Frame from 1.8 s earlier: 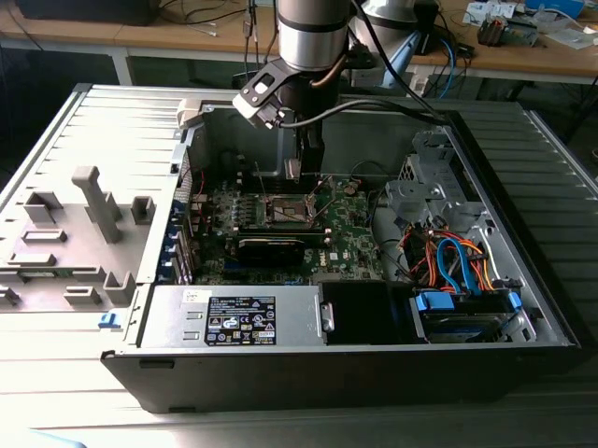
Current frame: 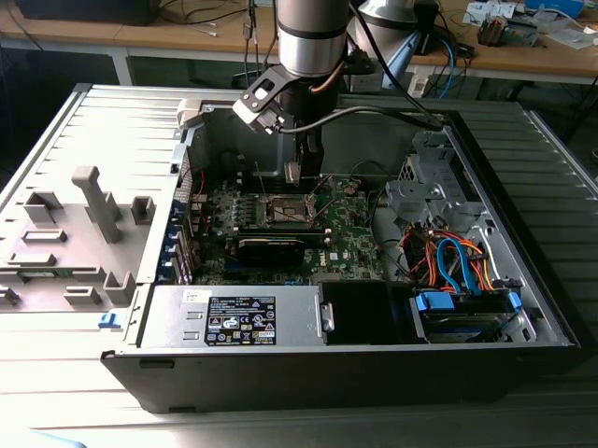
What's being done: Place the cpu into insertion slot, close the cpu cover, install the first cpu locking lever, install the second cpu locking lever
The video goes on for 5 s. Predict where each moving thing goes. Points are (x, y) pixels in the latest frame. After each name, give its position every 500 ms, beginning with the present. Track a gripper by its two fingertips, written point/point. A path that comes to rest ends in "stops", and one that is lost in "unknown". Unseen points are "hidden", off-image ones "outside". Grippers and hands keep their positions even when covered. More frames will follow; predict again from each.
silver cpu chip: (301, 173) (301, 173) (301, 174) (301, 175) (301, 176) (300, 178) (300, 179) (300, 181) stops
gripper: (306, 185)/(303, 166) (306, 186)/(303, 166) (306, 187)/(303, 167) (306, 187)/(303, 167) (306, 189)/(303, 169) (306, 191)/(303, 172) (305, 193)/(302, 173) stops

